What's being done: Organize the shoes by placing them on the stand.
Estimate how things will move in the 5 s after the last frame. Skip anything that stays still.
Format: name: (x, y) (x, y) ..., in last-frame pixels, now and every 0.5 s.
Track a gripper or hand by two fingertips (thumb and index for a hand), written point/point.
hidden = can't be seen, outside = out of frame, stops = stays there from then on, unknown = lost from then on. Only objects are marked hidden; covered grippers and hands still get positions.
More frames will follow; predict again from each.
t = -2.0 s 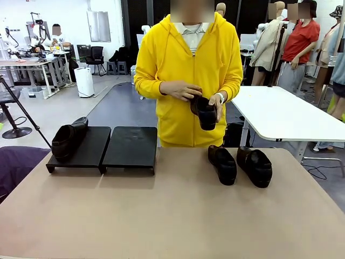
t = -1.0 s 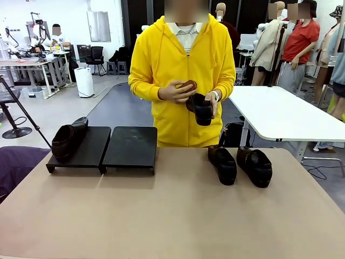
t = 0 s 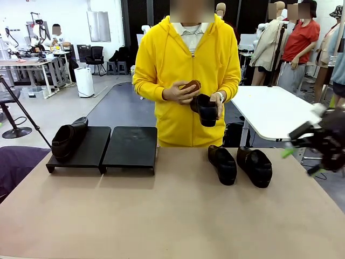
black leather shoe: (205, 110) (234, 130) (263, 151) (286, 167) stops
brown shoe brush: (191, 87) (196, 91) (202, 94) (206, 97) hidden hidden hidden hidden hidden hidden hidden
hand on the left: (188, 83)/(196, 86) (194, 86)/(201, 90) (200, 90)/(206, 94) (200, 97)/(206, 102) (181, 118)/(183, 125) (162, 140)/(160, 147) (153, 149)/(149, 156) (152, 149)/(148, 156) (153, 149)/(148, 156) (155, 149)/(151, 156) (164, 149)/(159, 157)
hand on the right: (211, 101)/(218, 119) (242, 123)/(250, 139) (273, 145)/(282, 160) (292, 161)/(301, 174) (261, 156)/(267, 167) (229, 151)/(233, 159) (217, 149)/(220, 156) outside outside outside outside
robot's right gripper: (309, 175)/(285, 156) (302, 167)/(277, 152) outside outside outside (301, 165)/(270, 157) (257, 155)/(233, 152) (257, 155)/(233, 153) (233, 159)/(212, 161) (228, 160)/(208, 163) (225, 158)/(206, 161)

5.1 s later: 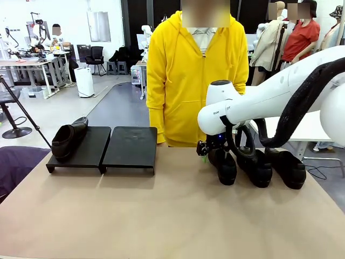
black leather shoe: (223, 165) (223, 165) (222, 165) (222, 164) (231, 171) (252, 185) (259, 190) (204, 196) (173, 200) (168, 202) (168, 202)
hand on the left: (167, 149)/(161, 157) (169, 149)/(164, 157) (171, 148)/(166, 156) (172, 148)/(167, 155) (173, 148)/(168, 155) (174, 148)/(169, 155) (174, 148)/(170, 156) (175, 149)/(170, 157) outside outside outside
robot's right gripper: (224, 158)/(205, 160) (221, 159)/(202, 161) (217, 162)/(207, 163) (215, 161)/(214, 161) (221, 160)/(220, 160) (241, 185)/(240, 185) (249, 184)/(248, 184) (205, 184)/(204, 184) (165, 192)/(164, 192) (156, 198)/(155, 198) (160, 200)/(148, 198)

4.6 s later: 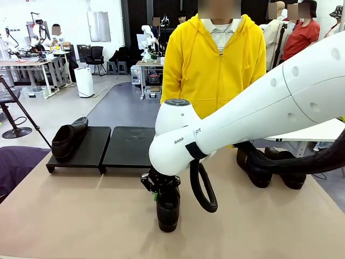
hand on the left: outside outside outside (175, 146)/(172, 152) (173, 145)/(169, 152) (170, 146)/(166, 152) (168, 148)/(164, 154) (165, 148)/(161, 155) stops
hand on the right: outside (236, 148)/(239, 155) (236, 148)/(239, 155) outside (236, 149)/(239, 156) (233, 149)/(236, 156) (229, 148)/(232, 155) stops
robot's left gripper: outside outside outside outside outside outside outside (14, 136)/(2, 145) (119, 187)/(99, 186) (139, 199)/(118, 196) (148, 200)/(126, 198)
robot's right gripper: (156, 199)/(155, 198) (160, 199)/(146, 197) (181, 171)/(152, 168) (272, 184)/(246, 175) outside/(329, 150) outside/(332, 146) stops

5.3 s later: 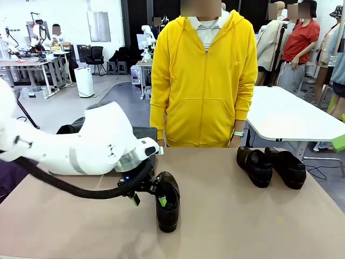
black leather shoe: (168, 202) (168, 202) (168, 202) (167, 202) (166, 202) (175, 200) (136, 168) (91, 153) (58, 146) (68, 144) (85, 134)
robot's left gripper: (163, 204)/(140, 203) (164, 196)/(140, 196) (163, 195)/(139, 195) (158, 194)/(145, 194) (155, 194)/(154, 194) (163, 192)/(162, 192) (139, 159)/(138, 158) (41, 132)/(40, 132) (48, 135)/(47, 135) (60, 133)/(58, 133) (74, 126)/(73, 127)

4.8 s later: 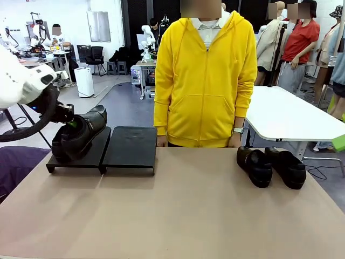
black leather shoe: (83, 133) (87, 134) (87, 135) (88, 139) stops
robot's left gripper: (73, 125)/(72, 125) (78, 128)/(77, 128) (78, 130)/(77, 130) (82, 130)/(77, 131) (87, 121)/(72, 122) (69, 98)/(49, 101) (14, 103)/outside outside outside stops

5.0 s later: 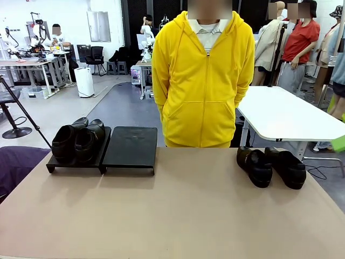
black leather shoe: (255, 166) (255, 166) (255, 166) (255, 166) (255, 166) (255, 166) (255, 166) (254, 166) (253, 165) (249, 156) (250, 157)
robot's right gripper: outside/(330, 148) (312, 149)/(283, 146) (314, 141)/(287, 138) (297, 148)/(273, 145) (287, 156)/(265, 152) (280, 161)/(259, 157) (277, 162)/(257, 158) (271, 163)/(259, 161) (265, 165)/(263, 165) (259, 155)/(259, 155) (260, 147)/(259, 146)

